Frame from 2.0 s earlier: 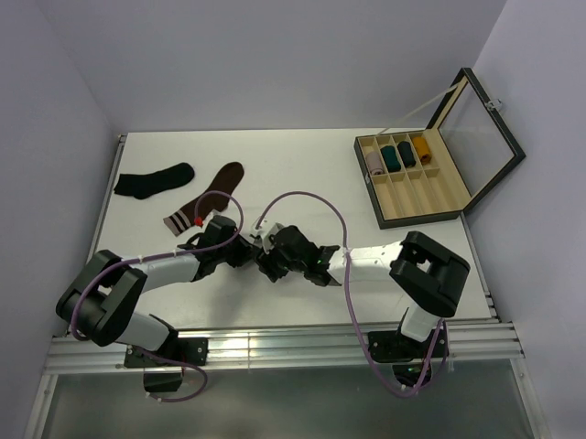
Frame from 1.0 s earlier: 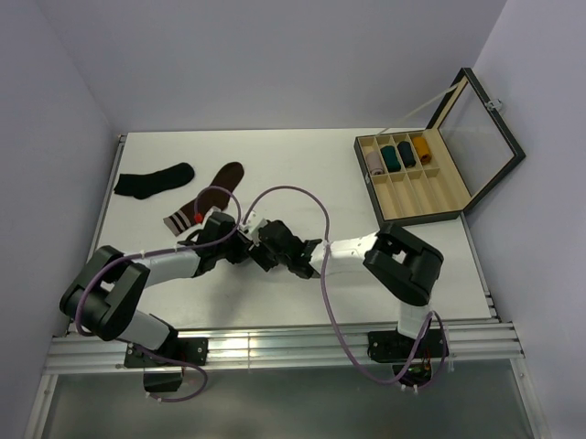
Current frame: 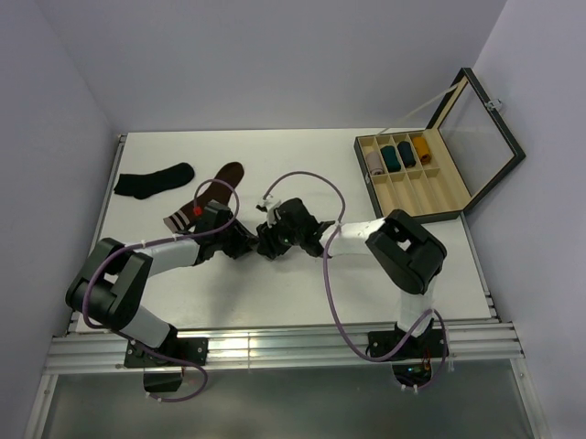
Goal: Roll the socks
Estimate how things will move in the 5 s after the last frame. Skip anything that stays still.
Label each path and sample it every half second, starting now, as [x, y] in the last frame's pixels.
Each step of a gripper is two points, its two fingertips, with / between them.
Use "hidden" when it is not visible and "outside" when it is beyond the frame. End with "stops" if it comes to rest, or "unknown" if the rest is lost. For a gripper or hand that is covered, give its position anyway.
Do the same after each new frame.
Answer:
grey sock: hidden hidden [274, 255] [277, 257] [282, 259] [284, 261] [282, 261] [281, 261] [279, 258] [278, 251] [276, 245]
robot's left gripper: [250, 247]/[257, 239] [235, 253]/[248, 237] [248, 260]/[260, 244] [259, 253]/[264, 246] [269, 251]/[269, 251] [269, 251]/[269, 251] [269, 251]/[269, 251] [269, 251]/[269, 251] [249, 259]/[256, 250] [257, 264]/[259, 262] [268, 256]/[272, 250]
robot's right gripper: [261, 252]/[269, 245] [267, 255]/[273, 252] [266, 257]/[271, 257] [266, 257]/[272, 257] [276, 258]/[283, 258] [285, 253]/[290, 253] [281, 259]/[292, 258] [282, 264]/[282, 264] [281, 260]/[281, 260] [279, 256]/[279, 256] [280, 250]/[280, 250]

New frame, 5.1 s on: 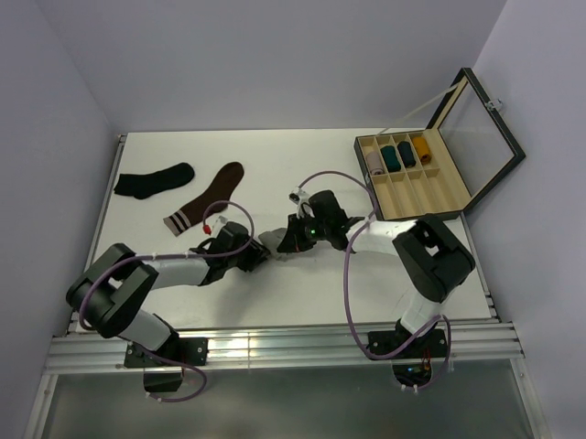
grey sock: [276, 244] [268, 246] [264, 248] [263, 249] [262, 248] [262, 248] hidden hidden hidden [264, 243] [263, 245]
robot's left gripper: [265, 257]/[270, 251] [245, 270]/[254, 257] [245, 252]/[252, 239] [248, 252]/[254, 242] [244, 254]/[254, 242] [251, 249]/[252, 246] [256, 245]/[257, 244] [258, 244]/[259, 243] [258, 241]/[259, 240] [250, 247]/[263, 234] [242, 252]/[254, 238]
robot's right gripper: [280, 249]/[280, 249] [275, 253]/[275, 253] [266, 255]/[266, 255] [263, 257]/[263, 257] [261, 255]/[261, 255] [260, 254]/[263, 254] [259, 248]/[272, 238] [259, 260]/[271, 247] [262, 252]/[268, 245] [265, 249]/[267, 248] [260, 253]/[262, 252]

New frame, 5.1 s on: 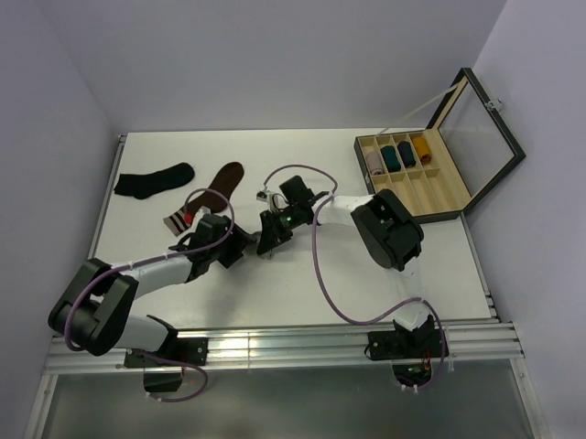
robot's left gripper: [242, 253]/[254, 238] [240, 256]/[251, 241] [252, 247]/[254, 244] [257, 245]/[259, 242] [257, 245]/[260, 243] [258, 245]/[260, 243] [259, 244]/[261, 242] [258, 242]/[261, 240] [245, 250]/[261, 236] [246, 251]/[260, 236] [253, 251]/[263, 239]
robot's right gripper: [260, 254]/[262, 253] [260, 256]/[262, 256] [261, 256]/[263, 256] [270, 255]/[281, 248] [259, 261]/[271, 246] [260, 262]/[271, 246] [263, 258]/[276, 243] [267, 249]/[269, 248] [266, 249]/[270, 246] [264, 253]/[267, 252] [263, 256]/[266, 256]

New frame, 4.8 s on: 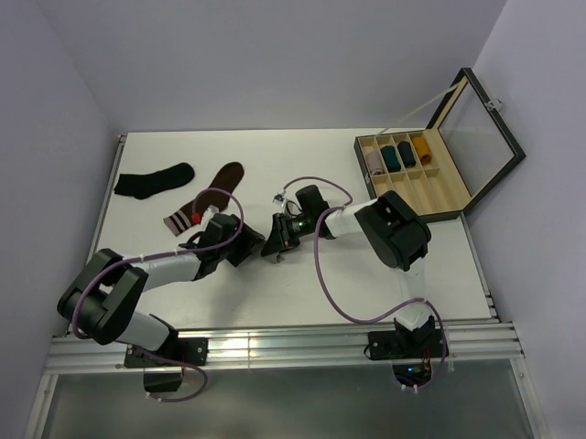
robot's left gripper: [250, 251]/[263, 237] [260, 244]/[262, 242] [263, 244]/[266, 242] [266, 243]/[269, 241] [268, 242]/[271, 240] [267, 242]/[271, 240] [257, 244]/[272, 234] [235, 239]/[252, 222] [249, 246]/[264, 229] [259, 241]/[264, 235] [260, 240]/[266, 235]
robot's right gripper: [263, 255]/[266, 256] [264, 255]/[269, 256] [276, 252]/[289, 246] [269, 262]/[283, 243] [270, 265]/[282, 245] [276, 254]/[278, 250] [275, 253]/[278, 250] [272, 252]/[276, 249] [268, 253]/[272, 250] [266, 253]/[270, 250] [266, 263]/[278, 250]

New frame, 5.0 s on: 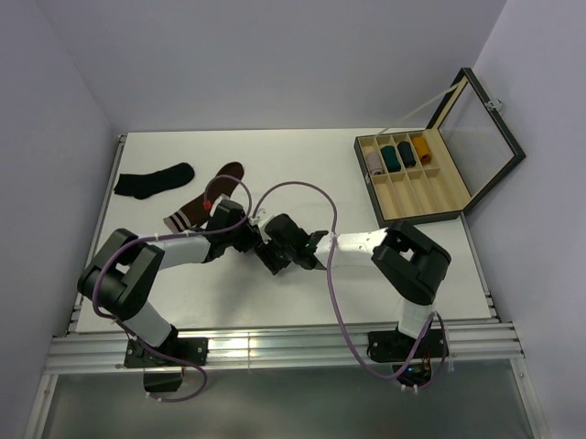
robot's left gripper: [260, 240]/[266, 235] [261, 240]/[266, 235] [261, 240]/[266, 235] [260, 239]/[266, 234] [247, 242]/[259, 230] [197, 213]/[216, 192] [164, 208]/[190, 190] [169, 218]/[199, 204] stops
robot's right gripper: [266, 264]/[279, 250] [267, 262]/[279, 248] [264, 256]/[276, 245] [268, 251]/[271, 248] [273, 255]/[277, 251] [305, 226]/[310, 222] [377, 189]/[383, 188] [387, 201]/[393, 200] [386, 207]/[391, 206] [383, 207]/[393, 205] [381, 207]/[395, 203]

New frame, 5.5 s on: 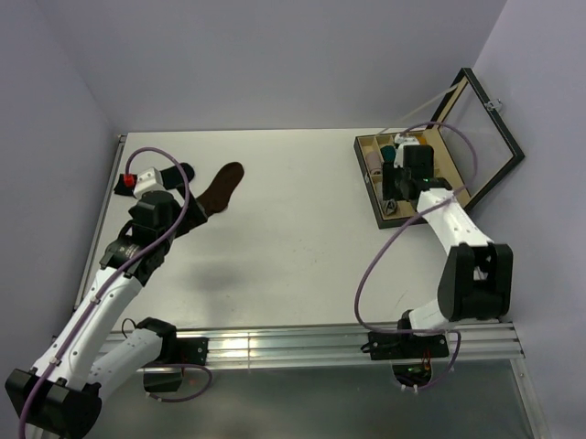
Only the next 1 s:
robot's left gripper: [170, 221]/[200, 207] [152, 218]/[183, 202] [86, 226]/[116, 202]
robot's right gripper: [386, 192]/[404, 191] [409, 169]/[437, 177] [438, 212]/[475, 222]

